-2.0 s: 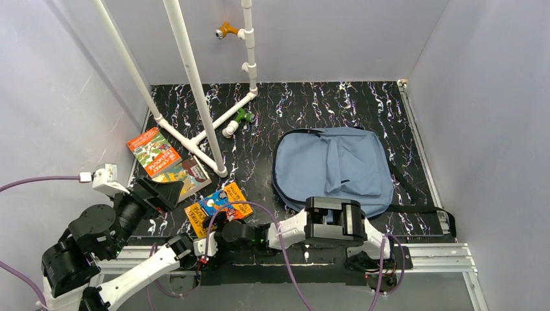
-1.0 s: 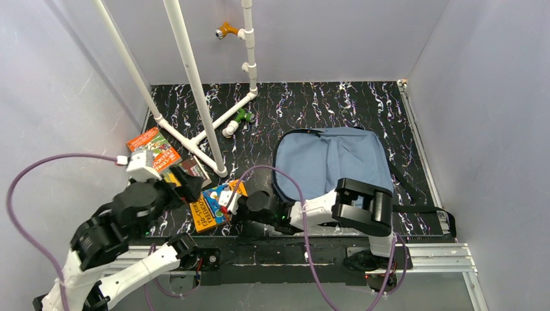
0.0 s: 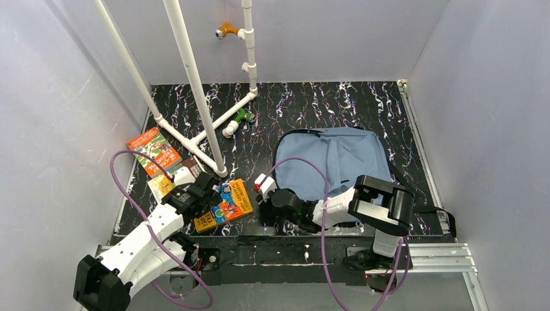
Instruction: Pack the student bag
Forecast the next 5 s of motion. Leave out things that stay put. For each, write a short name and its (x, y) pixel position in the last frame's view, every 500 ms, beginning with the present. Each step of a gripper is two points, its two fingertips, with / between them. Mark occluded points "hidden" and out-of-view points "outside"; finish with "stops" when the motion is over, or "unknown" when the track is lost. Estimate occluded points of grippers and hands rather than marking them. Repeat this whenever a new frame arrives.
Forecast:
orange and blue book: (222, 205) (227, 201) (236, 197) (244, 195) (246, 195) (248, 196) (250, 197) (251, 196) (254, 194) stops
left gripper: (219, 182)/(212, 208) (227, 185)/(216, 207) (235, 186)/(223, 204) (240, 186)/(228, 200) (236, 189)/(226, 198) (231, 194)/(226, 204) (226, 200)/(225, 209) (227, 202)/(226, 210) (231, 200)/(229, 207) stops
right gripper: (263, 222)/(260, 204) (263, 219)/(259, 199) (258, 214)/(251, 198) (253, 211)/(244, 197) (259, 210)/(250, 191) (266, 207)/(257, 186) (272, 203)/(264, 182) (267, 211)/(255, 191) (256, 201)/(264, 189) (245, 209)/(261, 202) (247, 211)/(260, 204)

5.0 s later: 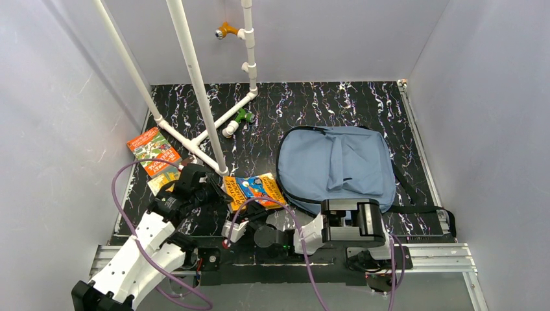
orange and blue book: (255, 193) (258, 195) (259, 196) (257, 195) (253, 195) (244, 198) (240, 199) (240, 199) (255, 186) (269, 173) (287, 173)
left gripper: (233, 198)/(231, 204) (241, 189)/(234, 204) (247, 184)/(236, 203) (245, 191)/(237, 202) (242, 194)/(236, 200) (235, 198)/(231, 203) (232, 200)/(228, 205) (232, 200)/(228, 205) (244, 187)/(240, 192) (256, 174)/(251, 180) (275, 173)/(269, 179)
right gripper: (246, 211)/(260, 204) (255, 210)/(268, 204) (263, 209)/(274, 203) (266, 206)/(277, 200) (272, 205)/(271, 191) (278, 183)/(278, 166) (267, 176)/(275, 161) (264, 177)/(273, 163) (278, 173)/(284, 162) (291, 168)/(296, 160) (298, 166)/(301, 159)

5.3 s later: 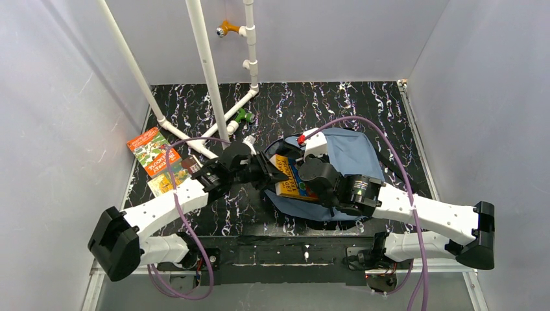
orange and blue book: (299, 178) (313, 177) hidden hidden hidden hidden hidden hidden hidden hidden hidden
left gripper: (289, 177)/(283, 182) (303, 177)/(297, 183) (315, 177)/(309, 184) (321, 175)/(317, 185) (316, 173)/(314, 186) (284, 171)/(281, 192) (232, 180)/(224, 201) (198, 182)/(187, 206) (184, 188)/(170, 213) (181, 192)/(165, 218) (180, 193)/(163, 220)
right gripper: (299, 165)/(303, 158) (304, 164)/(307, 157) (310, 166)/(313, 160) (315, 170)/(318, 163) (315, 171)/(318, 164) (303, 184)/(303, 175) (278, 210)/(264, 196) (233, 223)/(239, 206) (204, 214)/(211, 200) (197, 204)/(204, 189) (192, 191)/(199, 177)

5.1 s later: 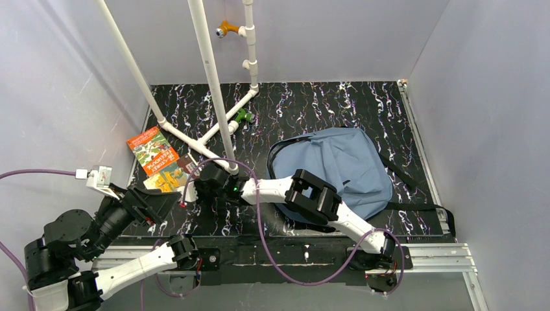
left gripper: (180, 193)/(162, 220) (181, 193)/(164, 218) (183, 193)/(166, 217) (185, 192)/(168, 216) (185, 193)/(169, 217) (187, 193)/(170, 217) (189, 194)/(174, 217) (198, 194)/(184, 216) (210, 189)/(201, 209) (208, 169)/(206, 190) (186, 149)/(181, 169)
right gripper: (192, 190)/(198, 175) (191, 187)/(198, 173) (190, 190)/(181, 176) (189, 189)/(178, 169) (190, 189)/(179, 167) (191, 189)/(180, 167) (197, 191)/(189, 170) (211, 203)/(203, 183) (232, 215)/(225, 196) (260, 219)/(250, 200) (276, 218)/(265, 197)

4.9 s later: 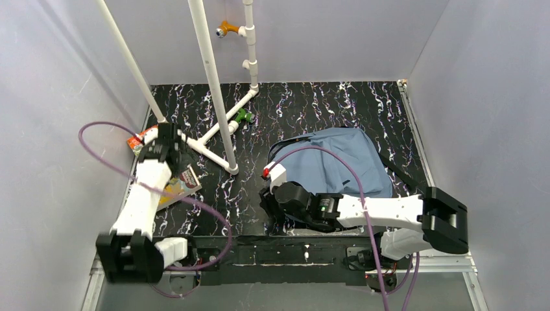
yellow and brown book: (169, 185) (169, 185) (169, 185) (165, 192) (164, 198) (167, 198) (167, 198) (167, 198) (169, 199) (181, 208) (184, 211)
left gripper: (185, 150)/(180, 171) (191, 145)/(181, 163) (189, 147)/(181, 163) (196, 168)/(182, 187) (209, 174)/(194, 195) (166, 152)/(153, 170) (169, 155)/(155, 166) (168, 155)/(153, 165) (171, 164)/(157, 175) (172, 170)/(159, 184) (169, 176)/(156, 191)
right gripper: (273, 219)/(260, 198) (282, 215)/(275, 193) (283, 214)/(277, 191) (281, 215)/(273, 195) (278, 217)/(266, 199) (278, 218)/(266, 199) (279, 219)/(266, 200) (282, 219)/(269, 199) (284, 217)/(276, 193) (280, 219)/(270, 195) (266, 223)/(253, 202)

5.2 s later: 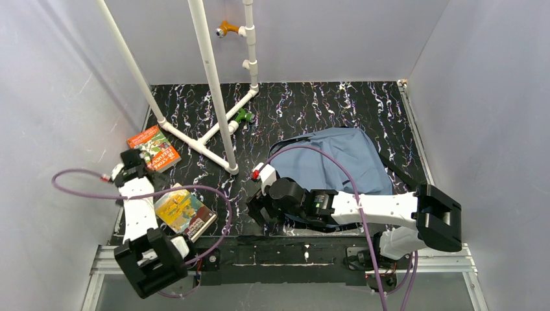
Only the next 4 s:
yellow and brown book: (185, 212) (190, 203) (196, 190) (200, 191) (201, 193) (201, 195) (204, 201) (210, 215) (253, 178)
left gripper: (168, 179)/(155, 193) (173, 189)/(166, 202) (181, 191)/(176, 202) (184, 190)/(179, 200) (186, 190)/(181, 198) (187, 190)/(181, 198) (187, 173)/(178, 187) (188, 137)/(173, 161) (212, 135)/(194, 155)
right gripper: (261, 224)/(248, 204) (262, 224)/(248, 204) (259, 224)/(245, 206) (249, 221)/(244, 205) (235, 213)/(243, 195) (221, 209)/(228, 194) (220, 207)/(223, 196) (227, 210)/(227, 202) (272, 181)/(269, 171)

